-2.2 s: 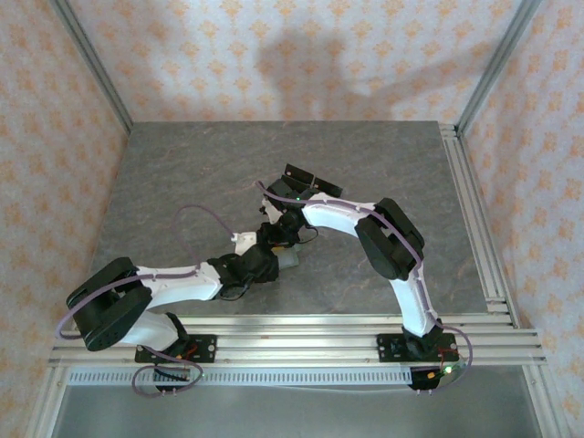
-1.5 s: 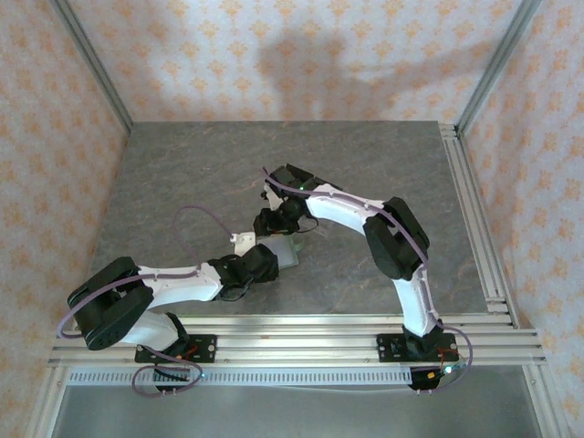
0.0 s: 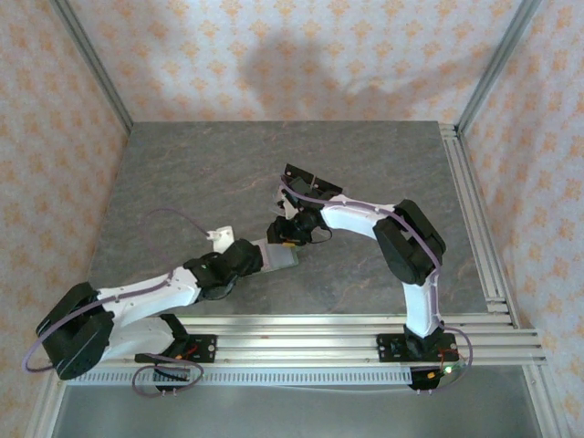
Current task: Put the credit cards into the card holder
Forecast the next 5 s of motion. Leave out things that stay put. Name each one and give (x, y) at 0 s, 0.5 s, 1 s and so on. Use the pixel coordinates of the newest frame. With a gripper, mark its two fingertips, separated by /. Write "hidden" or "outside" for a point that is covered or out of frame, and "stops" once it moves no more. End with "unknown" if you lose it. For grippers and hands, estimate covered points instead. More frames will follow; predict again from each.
green card holder: (270, 255) (269, 255) (269, 255) (271, 255) (271, 255) (273, 255) (283, 254) (312, 266) (308, 267) (304, 267) (296, 262)
robot's left gripper: (221, 259)/(253, 252) (215, 254)/(242, 239) (225, 252)/(251, 237) (235, 248)/(259, 234) (239, 247)/(262, 233) (246, 245)/(270, 232) (257, 233)/(280, 220) (296, 237)/(321, 228) (310, 243)/(336, 235) (301, 240)/(328, 233) (256, 238)/(283, 228)
robot's right gripper: (270, 242)/(282, 243) (266, 246)/(272, 246) (274, 257)/(278, 257) (278, 256)/(282, 256) (278, 256)/(281, 256) (277, 256)/(281, 256) (296, 234)/(303, 235) (328, 244)/(337, 246) (346, 270)/(360, 274) (342, 278)/(352, 282) (320, 250)/(320, 250)

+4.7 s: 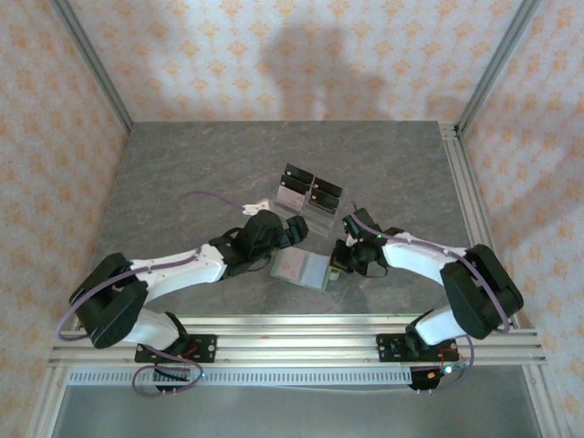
green card holder: (302, 267) (291, 258) stops
robot's left gripper: (276, 235)/(303, 225) (248, 244)/(276, 235) (254, 247)/(282, 240) (263, 247)/(291, 240) (270, 247)/(298, 241) (293, 245)/(320, 239) (311, 240)/(337, 233) (329, 252)/(354, 246) (250, 212)/(279, 201) (239, 242)/(267, 231) (265, 244)/(291, 236)
robot's right gripper: (333, 265)/(333, 265) (320, 252)/(320, 252) (319, 253)/(319, 253) (318, 253)/(318, 253) (317, 253)/(317, 253) (316, 251)/(317, 252) (337, 240)/(349, 244) (358, 254)/(367, 257) (332, 257)/(342, 261) (323, 256)/(333, 259) (322, 256)/(332, 259)

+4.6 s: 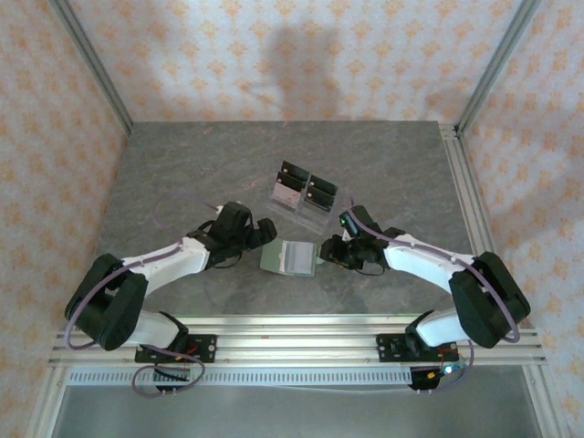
green card holder: (289, 257) (295, 258) (299, 259) (303, 260) (308, 261) (305, 261) stops
robot's left gripper: (244, 241)/(271, 230) (271, 243)/(298, 234) (296, 246)/(323, 239) (308, 251)/(335, 244) (302, 253)/(329, 242) (300, 253)/(326, 240) (296, 253)/(322, 240) (256, 235)/(287, 228) (257, 244)/(286, 240) (257, 248)/(285, 244) (260, 249)/(288, 246)
robot's right gripper: (323, 255)/(332, 259) (322, 256)/(331, 259) (327, 250)/(336, 254) (345, 265)/(346, 266) (335, 266)/(341, 268) (317, 270)/(317, 270) stops

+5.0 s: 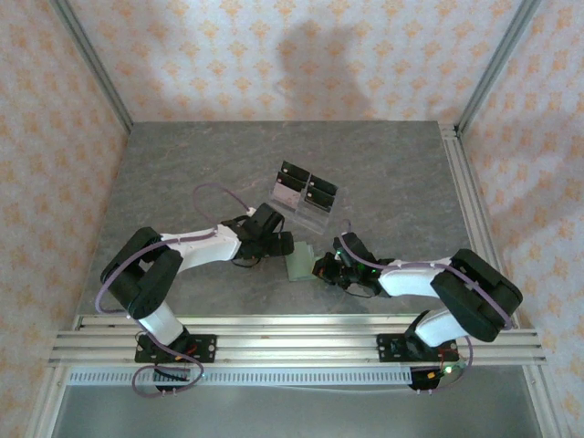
robot's right gripper: (314, 270)/(314, 270) (321, 239)/(328, 242) (329, 252)/(338, 254) (324, 250)/(332, 252) (324, 250)/(327, 250) (325, 251)/(325, 251) (312, 249)/(312, 249) (303, 253)/(303, 253) stops

